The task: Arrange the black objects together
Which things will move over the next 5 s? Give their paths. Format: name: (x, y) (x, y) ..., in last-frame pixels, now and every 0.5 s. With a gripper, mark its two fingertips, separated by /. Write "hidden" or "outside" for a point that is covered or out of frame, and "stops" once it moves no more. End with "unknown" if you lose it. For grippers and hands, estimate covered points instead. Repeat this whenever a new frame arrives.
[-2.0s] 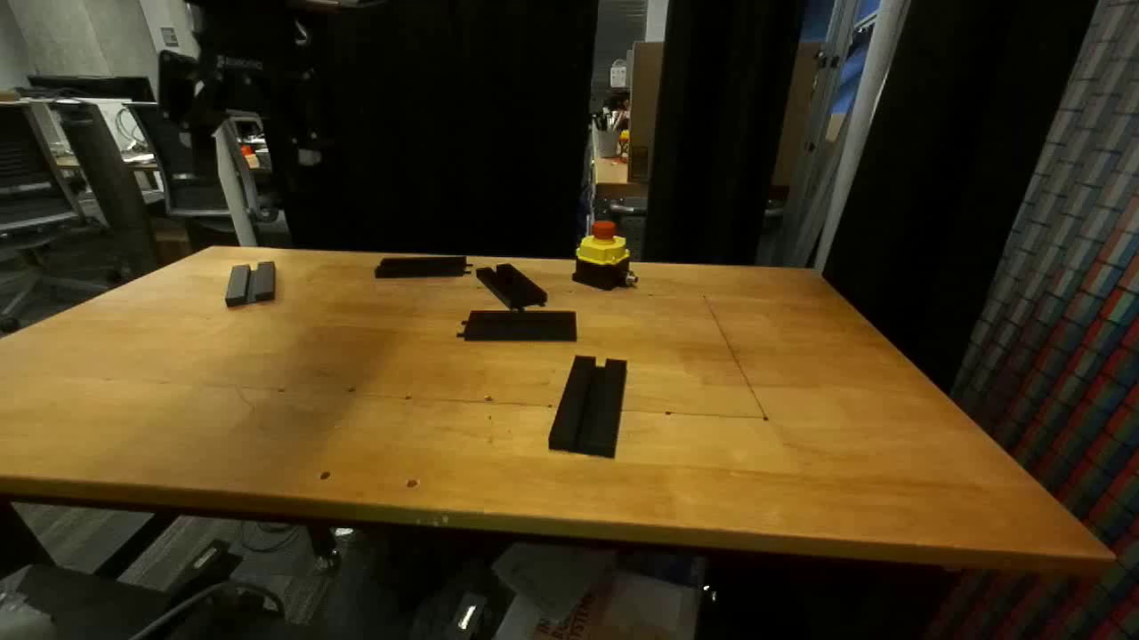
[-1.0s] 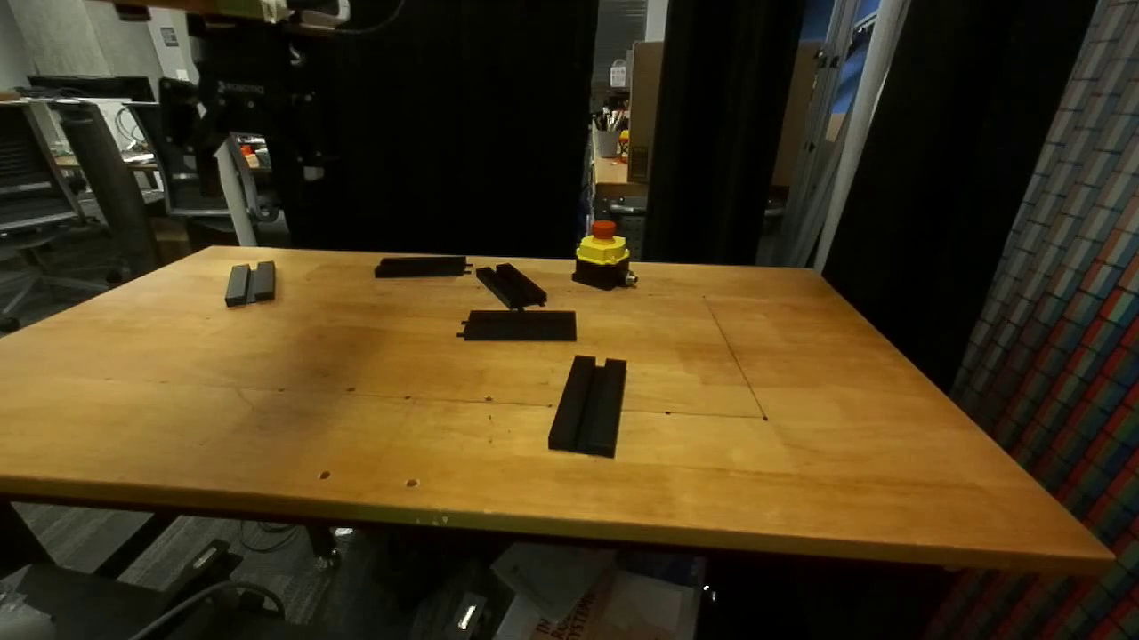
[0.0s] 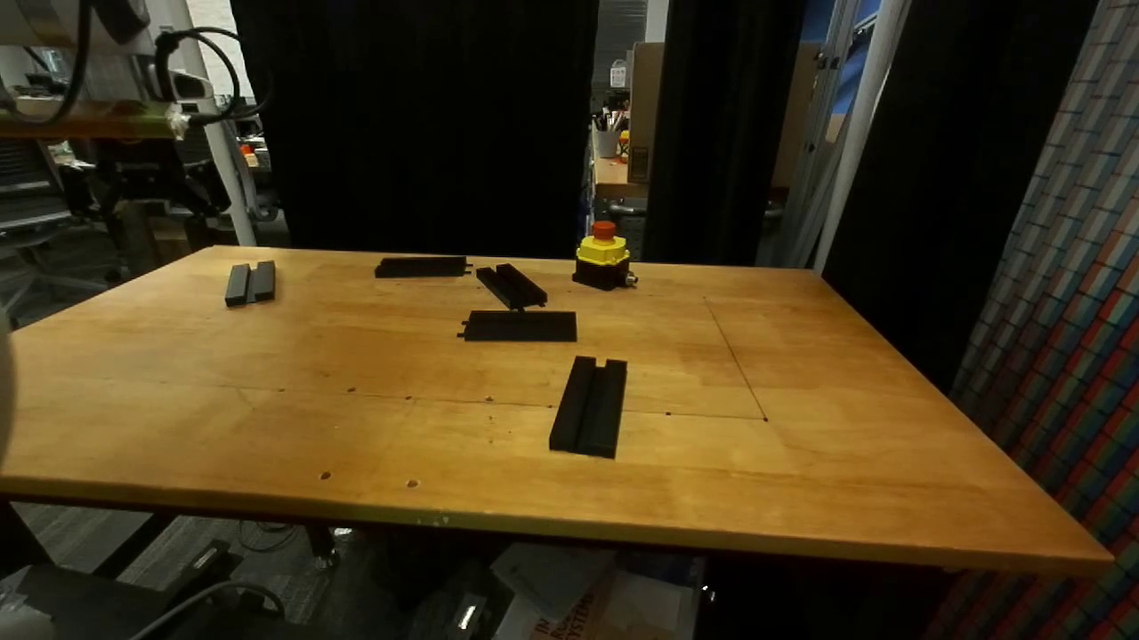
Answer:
black grooved rail: (251, 283) (251, 283) (251, 283) (251, 283) (251, 283) (254, 282) (275, 276) (332, 250) (374, 242) stops
gripper: (212, 243)/(131, 248) (202, 250)/(125, 257) (210, 248)/(138, 256) (245, 254)/(179, 263) (279, 272)/(219, 282) (285, 276)/(233, 285) (297, 274)/(255, 281) (350, 251)/(311, 259) (402, 235)/(371, 244) (397, 251)/(376, 261) (392, 237)/(377, 250)

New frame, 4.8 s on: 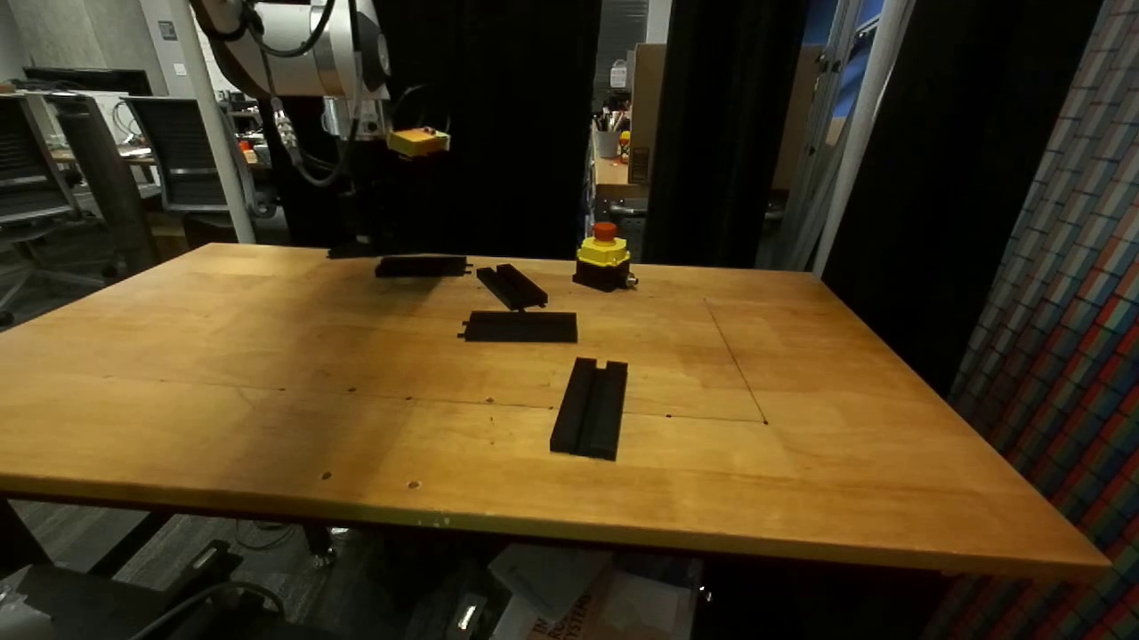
black grooved rail: (376, 249) (381, 251) (387, 253) (400, 258) (413, 260) (420, 260) (423, 260) (425, 260) (425, 260) (428, 260) (442, 254)
gripper: (392, 244)/(375, 256) (392, 234)/(379, 249) (395, 241)/(384, 257) (409, 250)/(401, 266) (421, 250)/(413, 267) (427, 252)/(419, 268) (430, 251)/(421, 268) (435, 255)/(424, 275) (438, 260)/(427, 280) (439, 265)/(429, 279) (456, 262)/(444, 276)

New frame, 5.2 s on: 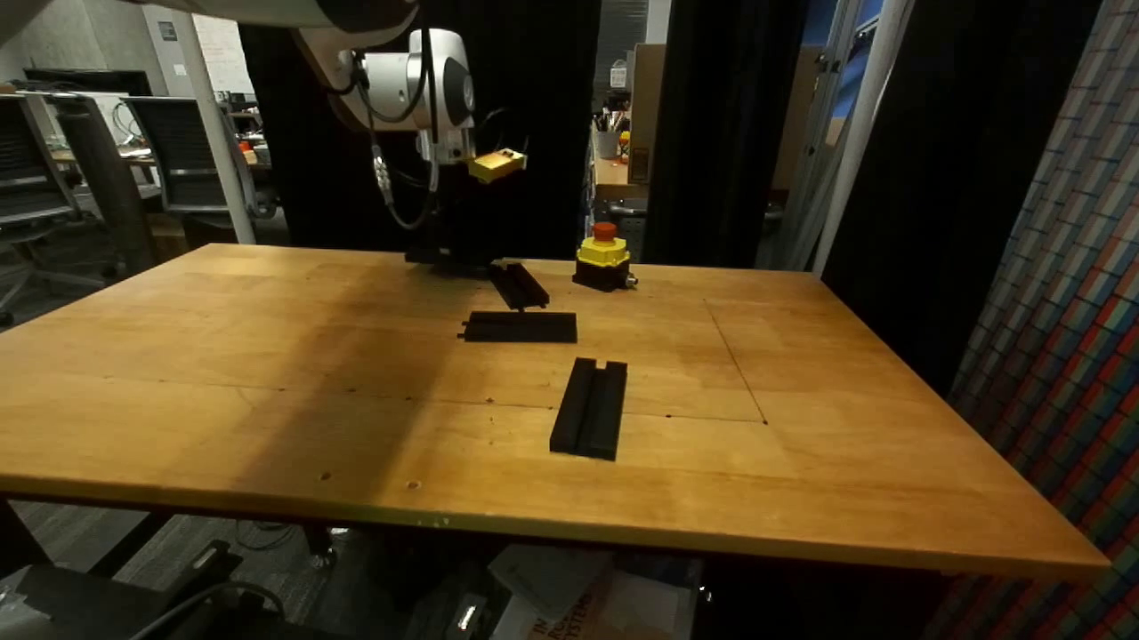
black grooved rail: (450, 251) (471, 223) (493, 238) (507, 259) (505, 263) (498, 259) (496, 261) (502, 267) (510, 271) (517, 274) (523, 276)
black grooved rail: (450, 260) (471, 231) (493, 247) (507, 268) (505, 272) (498, 268) (496, 270) (502, 275) (510, 278) (517, 282) (523, 283)
gripper: (471, 254)/(455, 266) (496, 227)/(469, 234) (518, 247)/(483, 250) (527, 261)/(490, 261) (528, 266)/(490, 266) (517, 263)/(477, 266) (515, 269)/(477, 274) (522, 272)/(485, 279) (531, 274)/(495, 282) (539, 275)/(504, 283) (546, 274)/(512, 283)

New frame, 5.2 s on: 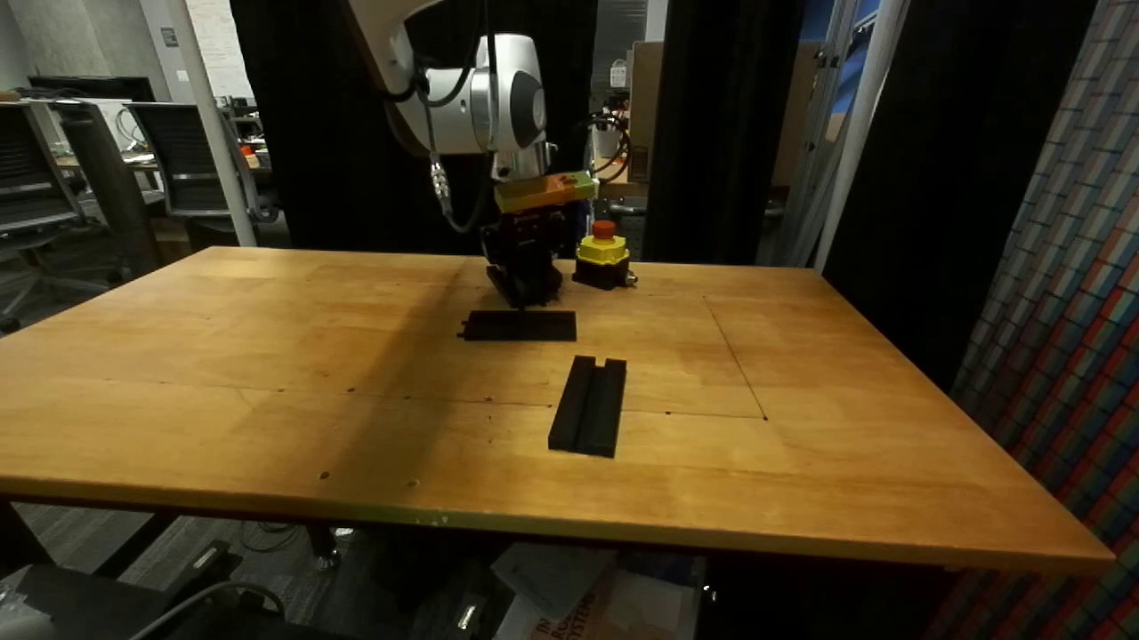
black grooved rail: (525, 276) (523, 276) (520, 276) (515, 276) (509, 276) stops
black grooved rail: (525, 283) (523, 283) (520, 283) (515, 283) (509, 283) stops
gripper: (548, 274)/(514, 284) (549, 276)/(513, 284) (546, 279)/(510, 287) (541, 283)/(503, 288) (533, 284)/(495, 288) (526, 284)/(488, 288) (524, 283)/(487, 288) (522, 283)/(487, 289) (526, 286)/(477, 294) (525, 266)/(477, 275) (523, 240)/(471, 250)

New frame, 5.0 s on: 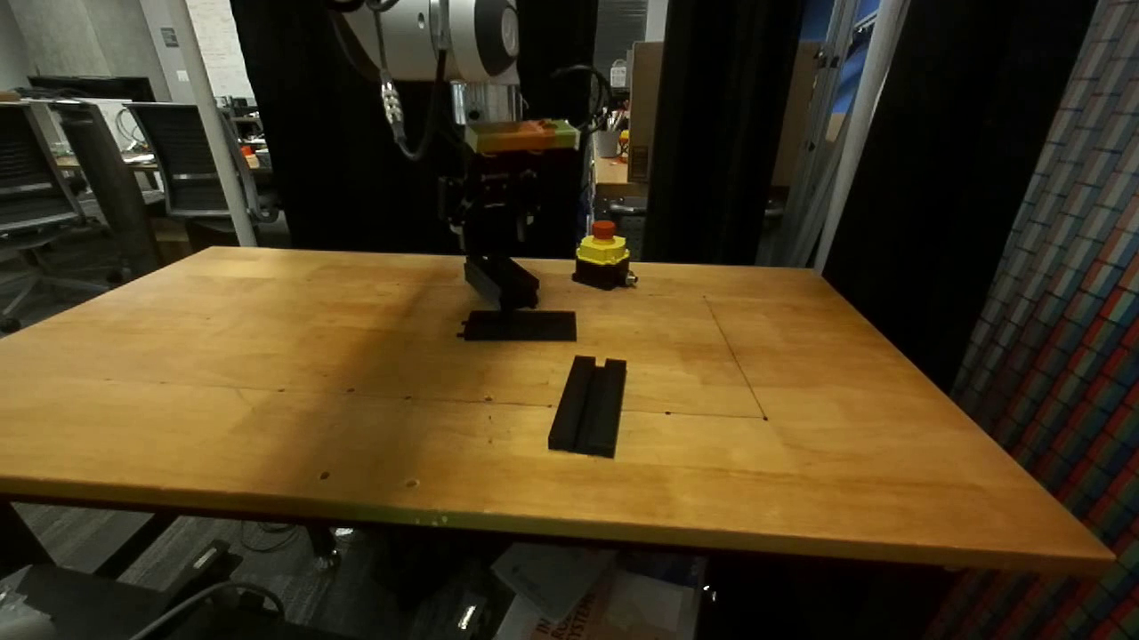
black grooved rail: (520, 325) (520, 325) (520, 325) (520, 325) (520, 325) (525, 322) (525, 322) (525, 322) (524, 319) (529, 315) (543, 316)
gripper: (523, 240)/(471, 250) (525, 232)/(480, 246) (528, 260)/(492, 279) (533, 284)/(504, 307) (544, 310)/(521, 335) (551, 308)/(530, 334) (554, 305)/(535, 332) (555, 307)/(537, 334) (557, 312)/(540, 339) (560, 309)/(549, 330) (579, 312)/(569, 334)

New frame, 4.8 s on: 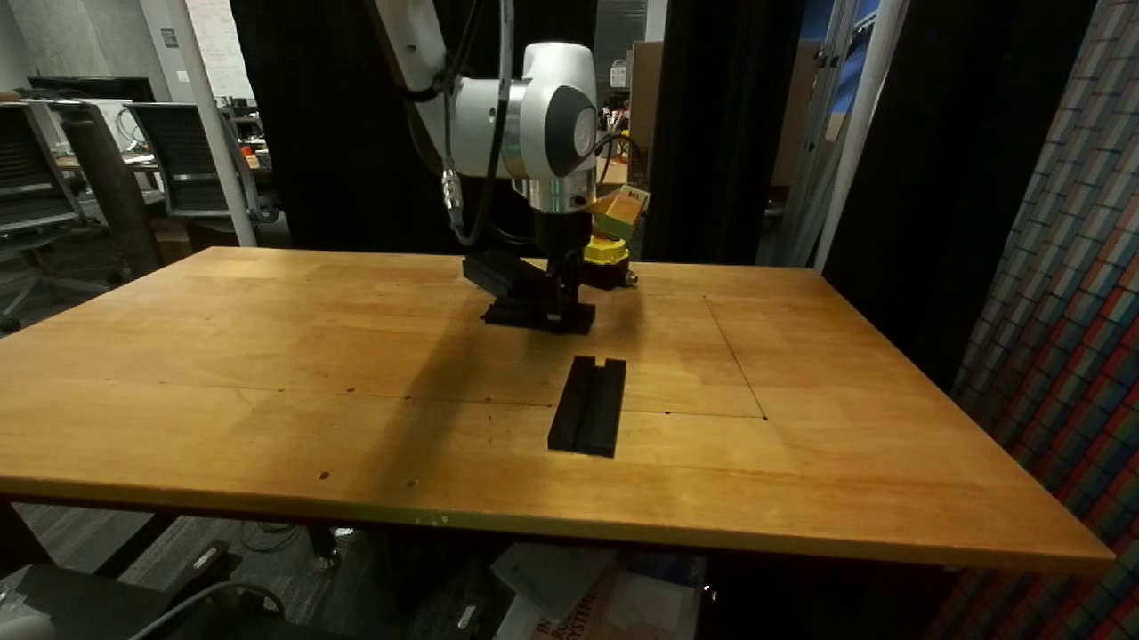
black grooved rail: (539, 315) (546, 316) (511, 284) (475, 246) (480, 244) (492, 251) (495, 253) (500, 256) stops
gripper: (572, 311)/(561, 333) (580, 310)/(570, 332) (548, 284)/(532, 302) (506, 247)/(472, 256) (502, 239)/(464, 247) (510, 251)/(474, 262) (518, 249)/(483, 261) (524, 255)/(489, 268) (530, 257)/(496, 270) stops

